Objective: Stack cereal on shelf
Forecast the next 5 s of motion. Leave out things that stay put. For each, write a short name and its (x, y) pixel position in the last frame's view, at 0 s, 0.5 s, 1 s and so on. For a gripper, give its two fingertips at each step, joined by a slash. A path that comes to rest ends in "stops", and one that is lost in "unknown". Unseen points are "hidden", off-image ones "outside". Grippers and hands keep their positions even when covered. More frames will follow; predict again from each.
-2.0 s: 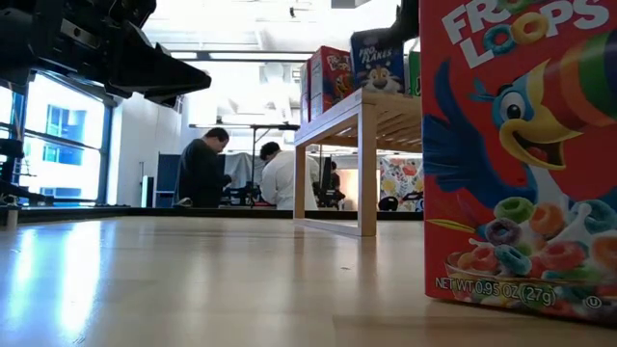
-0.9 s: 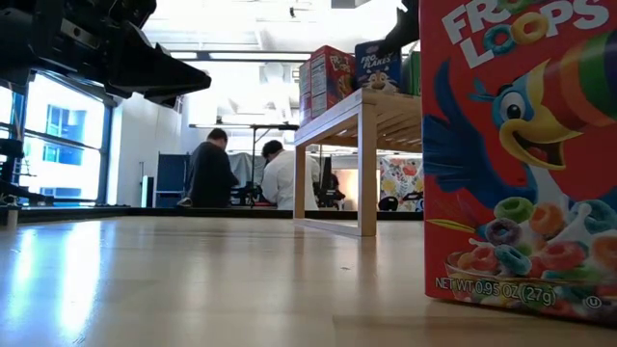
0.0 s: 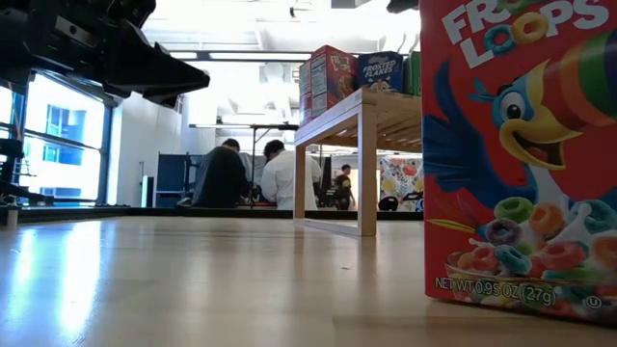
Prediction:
red Froot Loops box: (538, 123) (538, 123) (538, 123) (538, 123) (538, 123) (538, 123) (537, 122) (535, 116) (507, 101) (441, 79) (374, 57)
robot's right gripper: (386, 25)/(392, 26) (404, 78)/(405, 78) (398, 96)/(398, 96) (398, 89)/(398, 89) (441, 26)/(441, 27) outside/(462, 23) outside/(450, 75) (503, 121)/(490, 157) (448, 62)/(437, 87) outside (347, 50)/(342, 51)

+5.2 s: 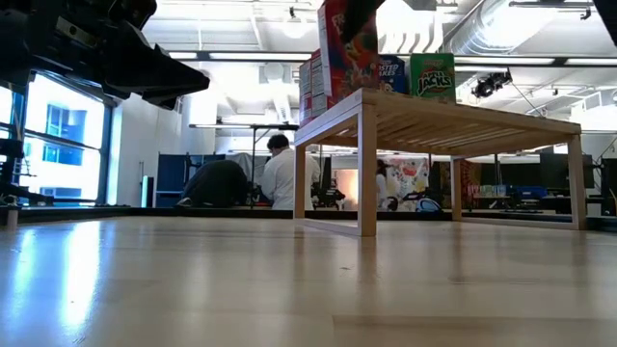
red Froot Loops box: (348, 48) (347, 57) (345, 67) (344, 75) (343, 78) (342, 81) stops
red Froot Loops box: (320, 90) (320, 91) (319, 93) (318, 106) (311, 162) (306, 206) stops
robot's left gripper: (207, 82)/(203, 80) (206, 83)/(203, 80) (207, 82)/(203, 80) (207, 82)/(203, 79) (207, 82)/(203, 79) (207, 82)/(203, 79) (207, 79)/(204, 77) (210, 77)/(206, 74) (211, 77)/(208, 74) (237, 56)/(236, 53) (258, 99)/(258, 99)
robot's right gripper: (346, 55)/(340, 56) (344, 63)/(339, 64) (346, 65)/(341, 65) (348, 70)/(344, 66) (351, 72)/(348, 67) (349, 58)/(347, 52) (360, 41)/(359, 39) (364, 102)/(364, 101) (365, 98)/(365, 98) (395, 57)/(395, 57) (411, 25)/(411, 25)

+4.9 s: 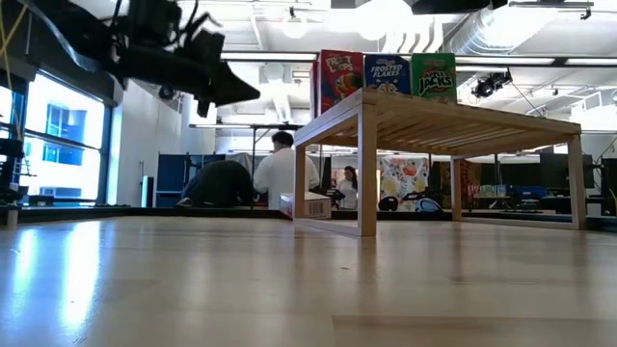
red Froot Loops box: (306, 206) (306, 206) (306, 206) (305, 206) (305, 206) (305, 205) (305, 206) (302, 207) (292, 209) (281, 210) (273, 211)
robot's left gripper: (260, 94)/(261, 94) (273, 151)/(277, 146) (285, 186)/(291, 182) (284, 193)/(289, 189) (284, 194)/(288, 191) (282, 195)/(282, 195) (281, 182)/(281, 182) (293, 192)/(294, 191) (270, 201)/(270, 201) (244, 169)/(244, 169) (285, 182)/(285, 182)
robot's right gripper: (411, 25)/(411, 25) (407, 31)/(407, 31) (403, 41)/(403, 41) (402, 41)/(402, 41) (402, 40)/(402, 40) (402, 40)/(402, 40) (403, 41)/(403, 41) (403, 42)/(403, 42) (404, 42)/(404, 42) (407, 50)/(407, 50) (404, 41)/(404, 41)

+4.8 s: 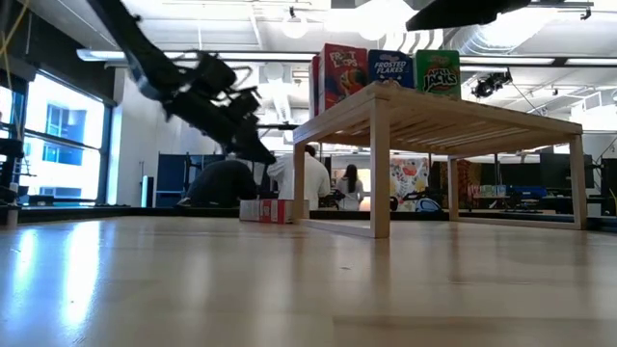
red Froot Loops box: (274, 211) (272, 211) (230, 214) (188, 216) (179, 217) (193, 217) (211, 217) (221, 217) (229, 217) (249, 217) (269, 218)
robot's left gripper: (273, 161)/(274, 161) (277, 198)/(277, 198) (255, 198)/(255, 198) (208, 171)/(208, 171) (87, 152)/(72, 142) (108, 202)/(101, 213) (142, 198)/(140, 205) (162, 208)/(162, 208) (157, 220)/(155, 223) (171, 214)/(168, 221) (193, 237)/(193, 239)
robot's right gripper: (404, 41)/(404, 41) (404, 41)/(404, 41) (405, 44)/(405, 44) (408, 46)/(408, 46) (410, 41)/(410, 41) (410, 41)/(410, 41) (410, 41)/(410, 41) (415, 45)/(415, 46) (417, 91)/(406, 98) (355, 141)/(355, 141) (302, 142)/(302, 142)

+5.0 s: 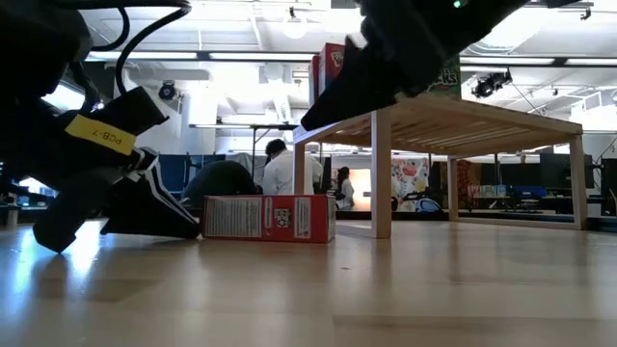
red Froot Loops box: (269, 218) (269, 218) (269, 218) (265, 219) (255, 220) (246, 222) (244, 223) (236, 222) (230, 221) (230, 219) (227, 202)
robot's left gripper: (193, 237)/(193, 239) (175, 223)/(174, 224) (158, 222)/(157, 224) (172, 215)/(166, 225) (179, 212)/(171, 226) (188, 218)/(183, 225) (150, 219)/(149, 219) (189, 226)/(188, 226) (212, 209)/(212, 209) (215, 202)/(215, 202) (211, 172)/(211, 172)
robot's right gripper: (302, 142)/(302, 142) (274, 133)/(274, 133) (262, 187)/(262, 187) (269, 218)/(269, 218) (227, 225)/(227, 225) (198, 211)/(198, 211) (311, 113)/(311, 113) (332, 176)/(332, 176) (309, 210)/(309, 210) (296, 236)/(296, 236) (277, 183)/(277, 183)

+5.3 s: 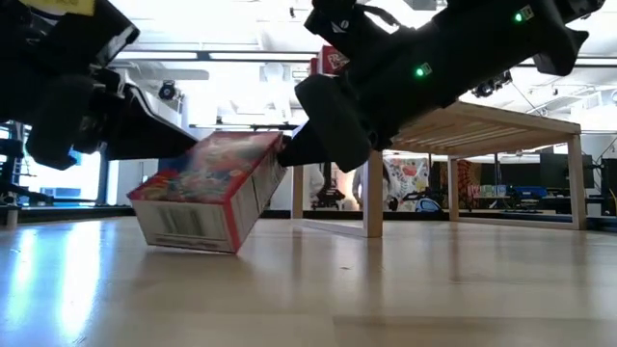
red Froot Loops box: (212, 191) (205, 181) (192, 173) (180, 170) (169, 188) (157, 207) (148, 222) (148, 222) (148, 222) (151, 220) (159, 216)
robot's left gripper: (205, 150)/(205, 151) (194, 138)/(194, 138) (179, 130)/(179, 131) (184, 112)/(184, 113) (164, 119)/(164, 120) (161, 138)/(161, 139) (166, 126)/(166, 127) (175, 150)/(175, 150) (164, 184)/(164, 184) (187, 210)/(187, 210) (200, 209)/(200, 209)
robot's right gripper: (276, 177)/(276, 177) (267, 158)/(267, 158) (257, 158)/(257, 158) (251, 147)/(251, 147) (244, 148)/(244, 148) (238, 153)/(238, 153) (238, 153)/(238, 153) (258, 189)/(258, 189) (274, 207)/(274, 207) (249, 228)/(249, 228) (244, 222)/(244, 222)

